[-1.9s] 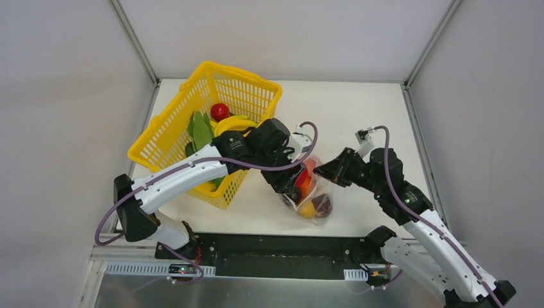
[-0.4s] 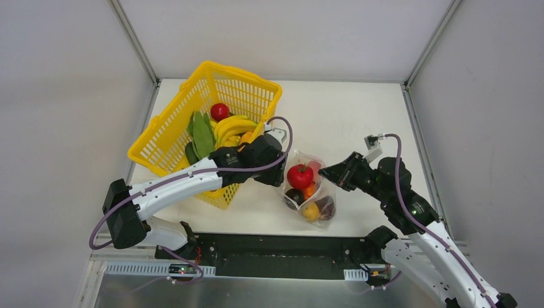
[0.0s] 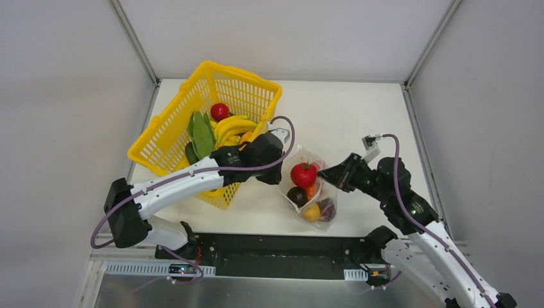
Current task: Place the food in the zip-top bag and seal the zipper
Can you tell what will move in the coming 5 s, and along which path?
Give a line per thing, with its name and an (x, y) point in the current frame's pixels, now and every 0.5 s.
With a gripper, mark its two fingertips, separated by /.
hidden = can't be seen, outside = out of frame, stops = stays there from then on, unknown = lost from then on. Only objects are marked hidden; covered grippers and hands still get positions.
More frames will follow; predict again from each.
clear polka-dot zip-top bag: (308, 187) (292, 179) (274, 190) (276, 196) (278, 203) (281, 204) (283, 196) (286, 189) stops
red tomato: (303, 174) (306, 172) (284, 193) (287, 199) (291, 205) (292, 206) (289, 197) (288, 190) (291, 185) stops
orange fruit: (309, 189) (277, 173) (272, 180) (274, 186) (276, 193) (278, 195) (279, 192) (280, 189) (282, 186) stops
yellow fruit: (311, 212) (267, 185) (253, 187) (254, 194) (256, 201) (258, 204) (261, 200) (263, 196) (265, 192) (265, 187) (260, 184)
dark round fruit: (297, 197) (287, 186) (264, 200) (267, 207) (271, 214) (273, 216) (272, 209) (272, 203) (274, 199) (273, 193) (271, 192)
pink peach: (314, 170) (309, 162) (297, 185) (298, 189) (299, 193) (301, 196) (305, 199) (307, 200) (308, 197) stops
robot's left gripper: (281, 177)/(281, 178) (300, 162)/(300, 162) (278, 168)/(279, 169) (276, 176)/(276, 176) (281, 183)/(281, 183) (286, 183)/(286, 184) (279, 176)/(282, 185) (249, 159)/(263, 175) (253, 169)/(264, 181) (252, 177)/(253, 177) (251, 170)/(252, 171)
robot's right gripper: (318, 173)/(318, 173) (314, 181)/(319, 178) (331, 170)/(341, 162) (317, 200)/(322, 182) (311, 205)/(312, 185) (306, 197)/(306, 193) (308, 193)/(308, 193) (309, 178)/(309, 178) (312, 174)/(312, 174) (317, 173)/(317, 173) (318, 182)/(318, 182)

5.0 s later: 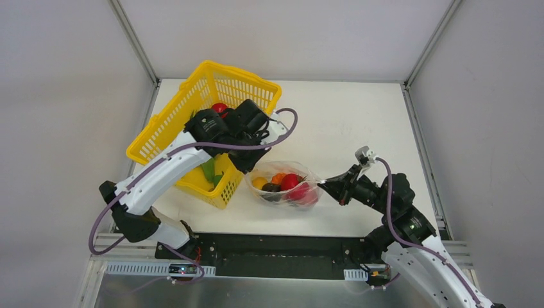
clear polka-dot zip-top bag: (285, 185) (283, 189) (285, 187) (286, 185) (288, 186) (290, 187) (291, 189) (291, 191) (292, 192) stops
red tomato: (294, 186) (295, 189) (296, 187) (296, 186) (294, 188) (293, 189) (292, 192) (291, 194) stops
orange fruit: (281, 182) (281, 187) (284, 186) (285, 184) (286, 184) (290, 184) (292, 186) (295, 188) (296, 189) (297, 190) (299, 193)
yellow fruit: (260, 184) (259, 191) (263, 191) (265, 191) (266, 191) (270, 191) (271, 191) (272, 191) (272, 191) stops
dark round fruit: (271, 191) (272, 197) (276, 199) (280, 202) (282, 205) (285, 206) (286, 207) stops
pink peach: (308, 195) (309, 197) (310, 197) (309, 198) (309, 199) (312, 200) (312, 201) stops
robot's left gripper: (251, 169)/(252, 169) (248, 179)/(248, 180) (243, 169)/(254, 183) (244, 137)/(264, 156) (266, 143)/(281, 162) (290, 156)/(299, 180) (319, 166)/(321, 191) (325, 176)/(324, 189) (323, 180)/(323, 183) (321, 179)/(321, 181) (317, 183)/(317, 184)

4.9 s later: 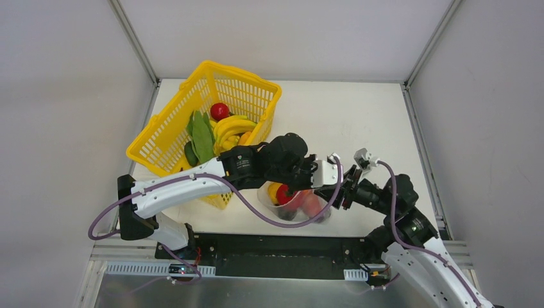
robot's left gripper: (318, 182)/(318, 183) (318, 187)/(318, 188) (318, 189)/(318, 190) (310, 185)/(311, 186) (306, 183)/(306, 184) (311, 188)/(311, 190) (310, 186)/(310, 188) (291, 180)/(291, 182) (296, 181)/(296, 182) (297, 183)/(297, 184) (292, 181)/(292, 182)
robot's right gripper: (314, 190)/(317, 186) (314, 193)/(317, 184) (315, 189)/(315, 189) (318, 188)/(318, 188) (314, 195)/(318, 186) (314, 190)/(317, 182) (315, 186)/(315, 186) (318, 182)/(318, 182) (310, 184)/(317, 169) (310, 183)/(310, 183) (321, 180)/(321, 180)

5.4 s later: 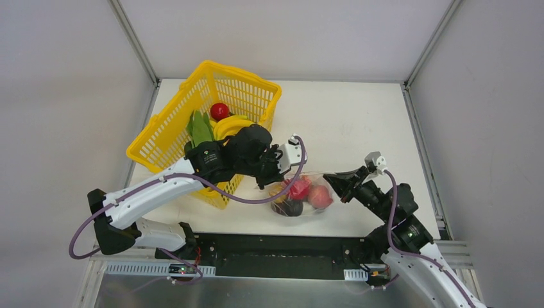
clear polka-dot zip-top bag: (300, 193) (304, 191) (310, 187) (319, 169) (316, 155) (302, 171) (299, 178) stops
red tomato: (297, 187) (302, 184) (307, 181) (312, 163) (307, 153) (294, 176) (291, 184) stops
orange fruit: (305, 184) (311, 182) (316, 178) (324, 160) (322, 150) (310, 166) stops
yellow fruit: (279, 191) (283, 190) (289, 187) (300, 169) (304, 148) (293, 156) (289, 161) stops
dark round fruit: (292, 207) (296, 204) (303, 199) (315, 180) hidden (305, 152) stops
pink peach: (320, 197) (324, 194) (330, 190) (339, 172) (332, 166) (316, 187) stops
robot's left gripper: (284, 177)/(284, 178) (267, 177)/(267, 178) (262, 172)/(263, 175) (262, 152)/(274, 172) (255, 151)/(269, 171) (244, 145)/(262, 166) (241, 143)/(261, 163) (235, 141)/(256, 160) (219, 137)/(247, 152) (185, 142)/(215, 146) (172, 152)/(200, 144)
robot's right gripper: (325, 173)/(325, 173) (333, 171)/(333, 171) (333, 170)/(333, 170) (334, 157)/(334, 157) (325, 135)/(325, 135) (313, 182)/(322, 172) (296, 169)/(307, 170) (301, 178)/(315, 181) (327, 163)/(344, 169) (340, 155)/(359, 166) (340, 141)/(363, 150)

